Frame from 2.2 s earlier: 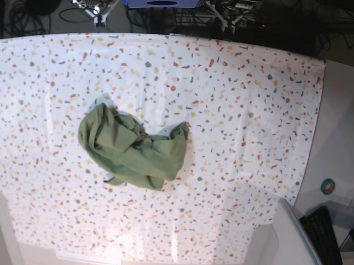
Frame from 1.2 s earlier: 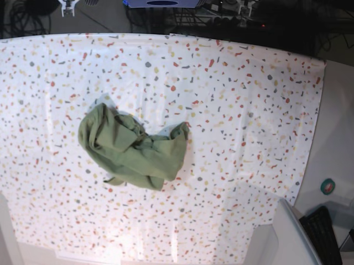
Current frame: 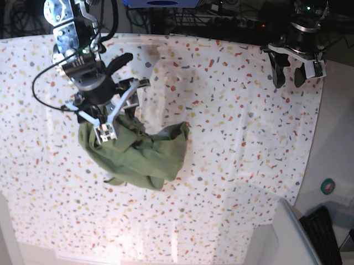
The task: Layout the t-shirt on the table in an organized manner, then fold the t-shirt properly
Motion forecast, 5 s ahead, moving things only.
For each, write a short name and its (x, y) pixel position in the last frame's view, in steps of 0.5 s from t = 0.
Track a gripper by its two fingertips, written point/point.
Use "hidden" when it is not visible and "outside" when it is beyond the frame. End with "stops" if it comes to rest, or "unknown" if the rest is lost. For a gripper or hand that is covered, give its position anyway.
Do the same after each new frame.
green t-shirt: (134, 149) (135, 149) (134, 147) (131, 143) (130, 140) (130, 140) (140, 148) (137, 190) (111, 238) (136, 182) (141, 170)
robot's left gripper: (295, 84)/(278, 85) (260, 118)/(241, 118) (230, 123)/(211, 121) (230, 116)/(212, 114) (218, 137)/(184, 136) (196, 138)/(167, 135) (209, 148)/(208, 148) (204, 247)/(203, 247) outside (225, 142)/(224, 142) (226, 88)/(225, 87)
robot's right gripper: (129, 121)/(107, 126) (130, 146)/(111, 151) (114, 138)/(113, 139) (111, 93)/(111, 93) (112, 93)/(111, 94) (111, 88)/(110, 89) (112, 84)/(111, 85) (68, 205)/(67, 205) (19, 253)/(18, 254) (84, 110)/(84, 111) (61, 100)/(60, 100)

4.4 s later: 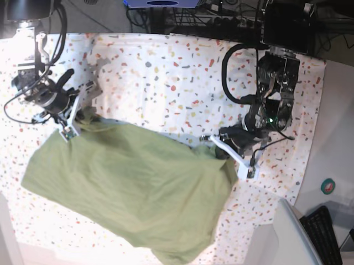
green t-shirt: (136, 185) (140, 172) (144, 159) (147, 153) (149, 154) (165, 148) (167, 145) (164, 142) (162, 140) (141, 149) (127, 156)
robot's left gripper: (220, 159)/(219, 159) (224, 95)/(223, 95) (247, 102)/(214, 89) (236, 180)/(235, 180) (228, 151)/(228, 151) (198, 108)/(197, 108) (241, 179)/(241, 179) (256, 163)/(256, 163) (253, 117)/(253, 117) (193, 92)/(193, 92) (217, 150)/(217, 150)
robot's right gripper: (82, 123)/(81, 124) (72, 103)/(71, 104) (34, 113)/(21, 115) (105, 118)/(104, 118) (58, 127)/(58, 127) (83, 166)/(83, 166) (96, 143)/(95, 143) (161, 90)/(161, 90) (127, 93)/(127, 93) (82, 147)/(82, 147) (69, 152)/(69, 152)

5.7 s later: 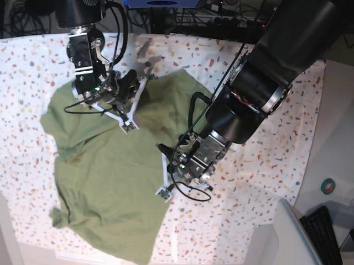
green t-shirt: (124, 160) (136, 154) (138, 147) (137, 147) (132, 156) (125, 165) (121, 165) (119, 163) stops
robot's left gripper: (178, 171)/(178, 171) (201, 133)/(200, 133) (132, 87)/(132, 87) (237, 159)/(237, 159) (242, 143)/(242, 143) (243, 111)/(243, 111) (269, 142)/(269, 142) (279, 134)/(254, 147) (255, 146)/(229, 159) (246, 150)/(219, 159) (232, 148)/(231, 148)
robot's right gripper: (137, 101)/(137, 101) (97, 106)/(97, 106) (72, 148)/(72, 148) (81, 93)/(81, 93) (90, 105)/(90, 105) (55, 130)/(55, 130) (37, 125)/(37, 125) (30, 121)/(13, 114) (23, 104)/(9, 93) (28, 99)/(15, 89) (28, 110)/(18, 98)

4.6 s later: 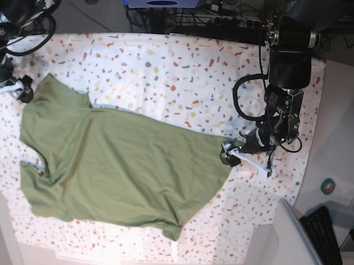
green t-shirt: (118, 162) (118, 162) (118, 162) (118, 155) (113, 182) (83, 246) (111, 202) (121, 158) (126, 138) (128, 154) (128, 157)
robot's left gripper: (243, 150)/(222, 158) (232, 147)/(231, 148) (234, 150)/(233, 150) (234, 145)/(233, 145) (244, 201)/(243, 201) outside (233, 205)/(232, 205) (231, 119)/(230, 119) (245, 96)/(245, 96) (253, 131)/(252, 131) (249, 143)/(248, 143)
robot's right gripper: (26, 102)/(14, 92) (28, 110)/(19, 98) (33, 105)/(27, 98) (43, 103)/(43, 103) (13, 171)/(12, 170) outside outside (25, 103)/(25, 103) (31, 88)/(31, 88) (25, 115)/(25, 115) (31, 134)/(31, 134)

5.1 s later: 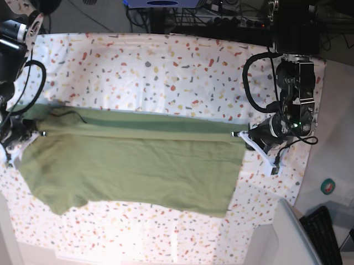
robot's left gripper: (249, 145)/(248, 145) (249, 150)/(248, 150) (252, 155)/(251, 155) (269, 165)/(241, 171) (282, 128)/(279, 130) (288, 116)/(287, 116) (287, 116)/(287, 116) (288, 116)/(288, 116) (293, 112)/(289, 115) (297, 109)/(282, 117) (279, 123)/(263, 129)
robot's right gripper: (33, 139)/(33, 139) (35, 142)/(34, 142) (36, 141)/(35, 141) (25, 157)/(13, 151) (30, 138)/(17, 132) (27, 125)/(27, 125) (45, 131)/(44, 131) (46, 154)/(45, 154) (47, 141)/(46, 141) (65, 159)/(65, 159) (44, 142)/(25, 129)

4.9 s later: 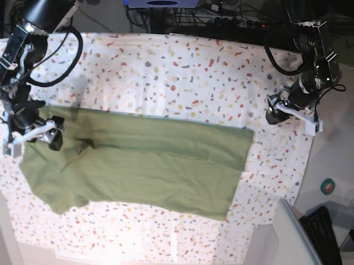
green t-shirt: (130, 160) (130, 160) (130, 160) (130, 159) (133, 138) (137, 116) (140, 113) (143, 109) (145, 107) stops
robot's left gripper: (285, 115)/(269, 122) (269, 131)/(245, 142) (254, 139)/(231, 150) (244, 138)/(238, 141) (243, 127)/(242, 127) (263, 78)/(262, 78) (264, 77)/(263, 77) (304, 72)/(281, 82) (323, 82)/(300, 93) (313, 85)/(313, 85) (325, 82)/(325, 82)
robot's right gripper: (52, 150)/(32, 142) (38, 126)/(25, 113) (36, 111)/(29, 95) (28, 122)/(24, 106) (29, 105)/(29, 104) (30, 69)/(30, 69) (32, 65)/(32, 64) (21, 64)/(17, 56) (2, 102)/outside (35, 165)/(28, 160) (41, 166)/(32, 161)

